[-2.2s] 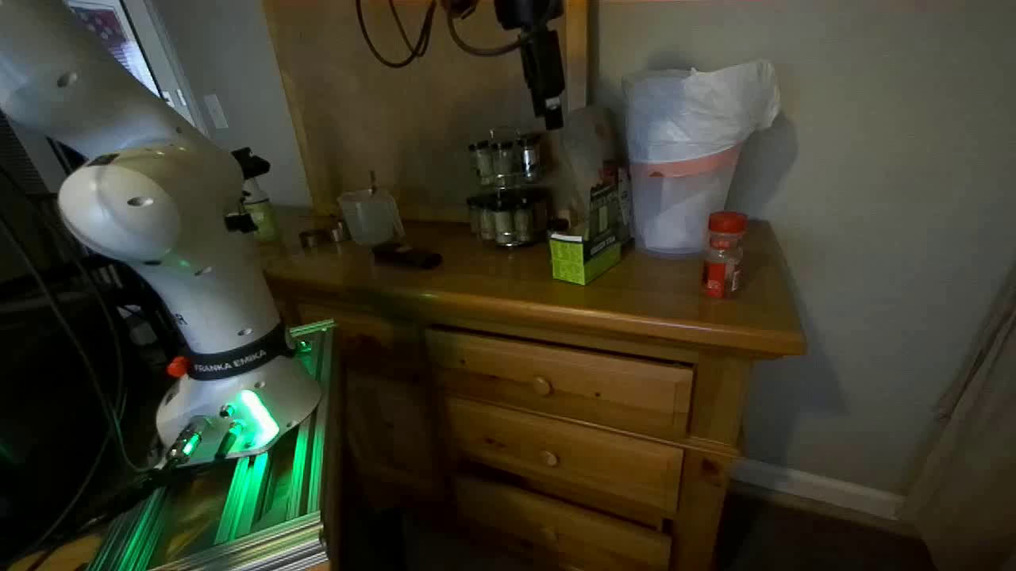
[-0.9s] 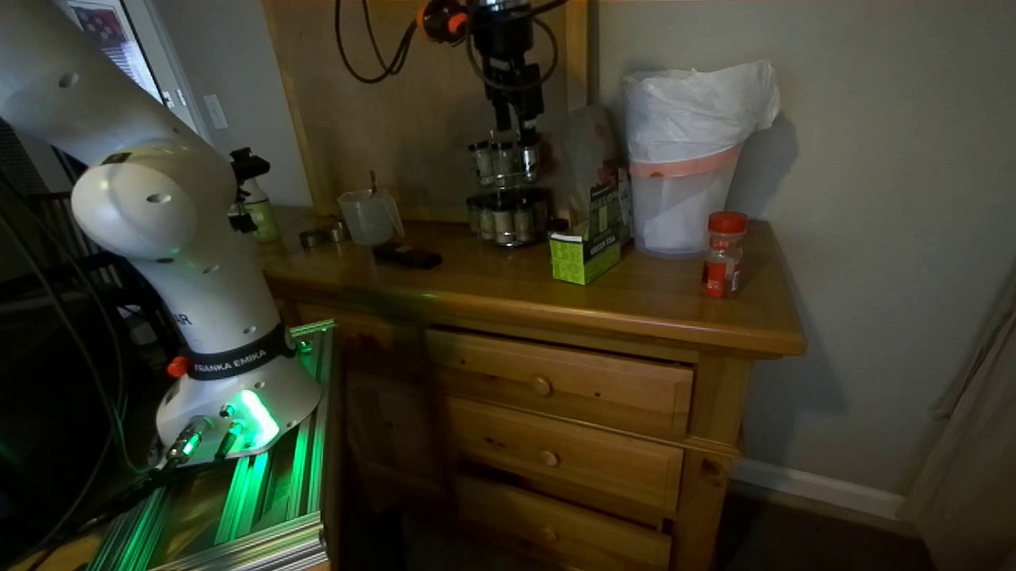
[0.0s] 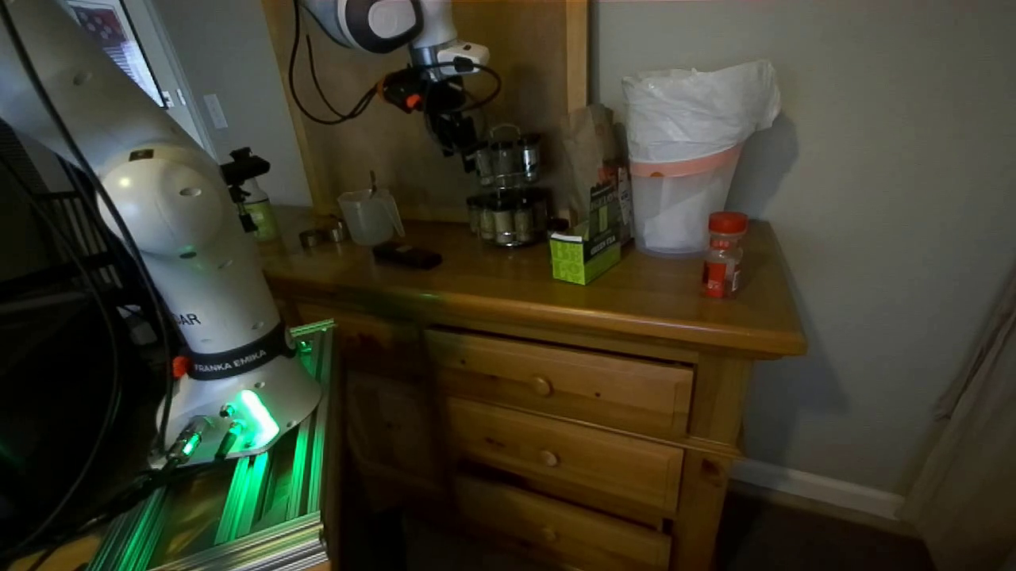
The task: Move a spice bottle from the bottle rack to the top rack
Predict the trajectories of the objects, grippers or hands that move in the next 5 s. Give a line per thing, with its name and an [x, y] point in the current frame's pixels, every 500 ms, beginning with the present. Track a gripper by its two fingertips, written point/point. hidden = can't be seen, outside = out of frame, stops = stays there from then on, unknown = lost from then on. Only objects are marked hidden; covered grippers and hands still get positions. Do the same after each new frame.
gripper: [471, 170]/[451, 157] [475, 177]/[455, 167] [495, 190]/[472, 181] [516, 195]/[493, 184] [515, 199]/[493, 187] [527, 201]/[504, 188] [543, 198]/[520, 186] [552, 189]/[531, 174] [518, 200]/[507, 185] [462, 168]/[444, 153] [453, 172]/[435, 159]

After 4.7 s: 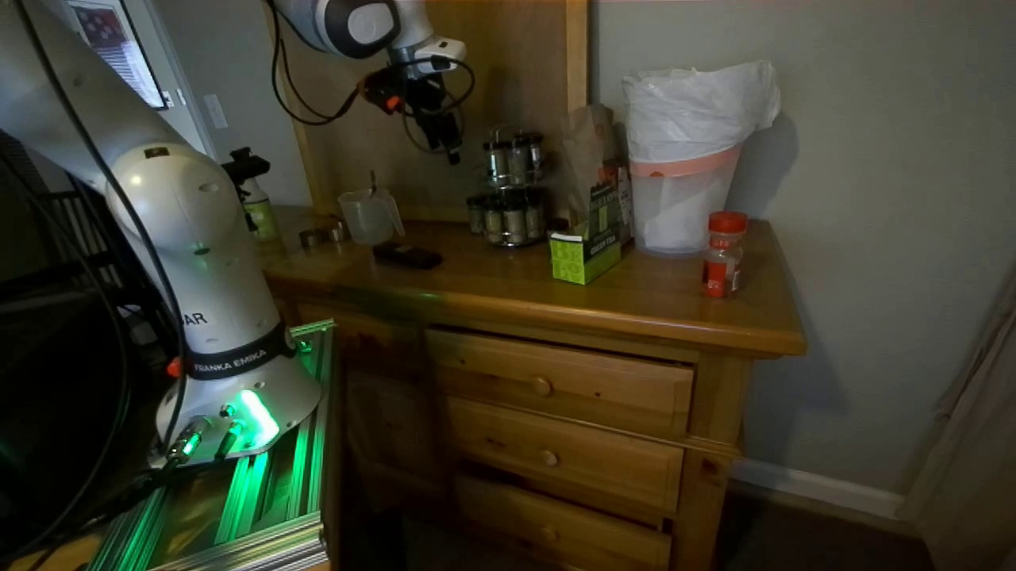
gripper: [456, 163]/[437, 149] [457, 176]/[439, 163] [454, 169]/[434, 157] [465, 171]/[451, 164] [469, 162]/[459, 159] [487, 163]/[478, 160] [507, 167]/[498, 163] [496, 169]/[487, 163] [437, 175]/[428, 168] [442, 183]/[432, 172] [446, 186]/[435, 174]

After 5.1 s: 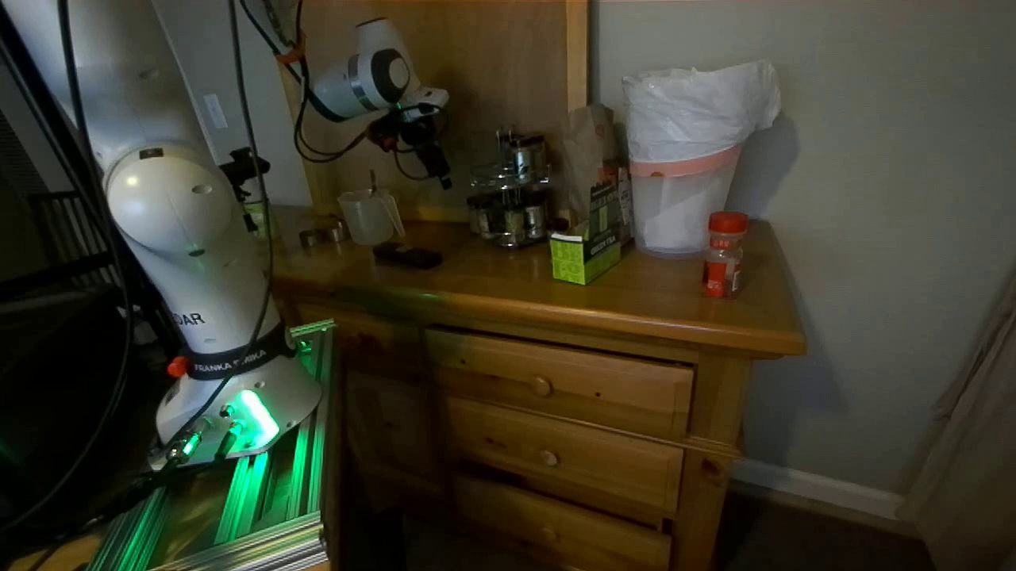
small glass spice bottle with dark lid: [478, 214] [478, 214] [478, 214] [478, 214] [478, 214] [474, 213] [460, 201] [439, 179] [418, 156] [407, 143] [403, 137]
gripper: [448, 187]/[435, 177] [456, 197]/[439, 189] [463, 200]/[446, 193] [470, 209]/[454, 200] [479, 215]/[465, 206] [481, 214]/[473, 209] [459, 205]/[450, 200] [435, 192]/[428, 186] [418, 170]/[414, 165] [407, 116]/[404, 115] [410, 121]/[401, 119]

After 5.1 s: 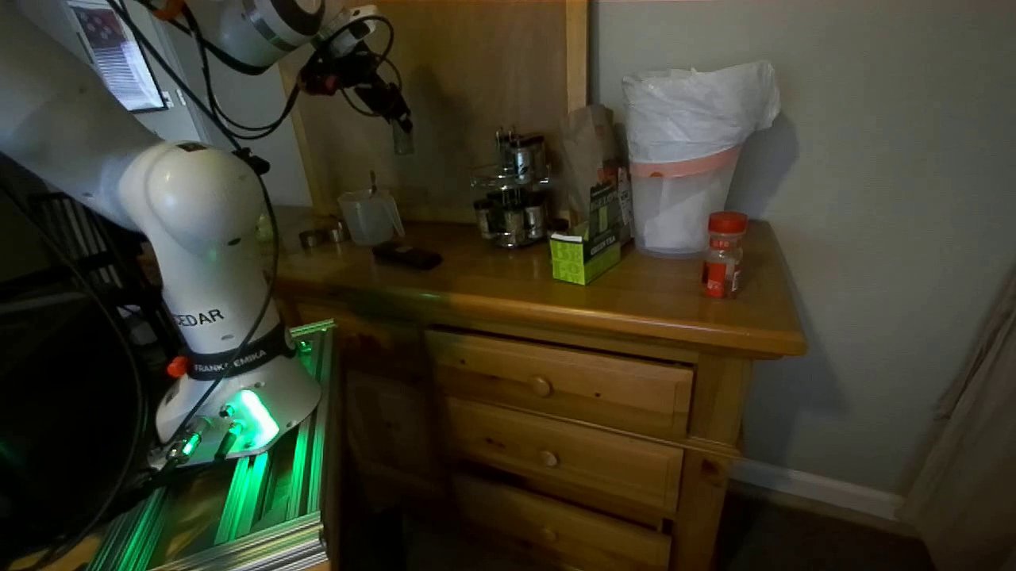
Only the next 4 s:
small glass spice bottle with dark lid: [402, 135] [413, 144] [422, 136] [458, 129] [476, 151] [484, 156] stops
gripper: [410, 128]/[399, 126] [424, 138]/[409, 136] [432, 129]/[417, 128] [470, 118]/[454, 117] [484, 145]/[467, 142] [495, 148]/[478, 146] [496, 152]/[480, 150] [495, 157]/[471, 154] [494, 140]/[462, 139]

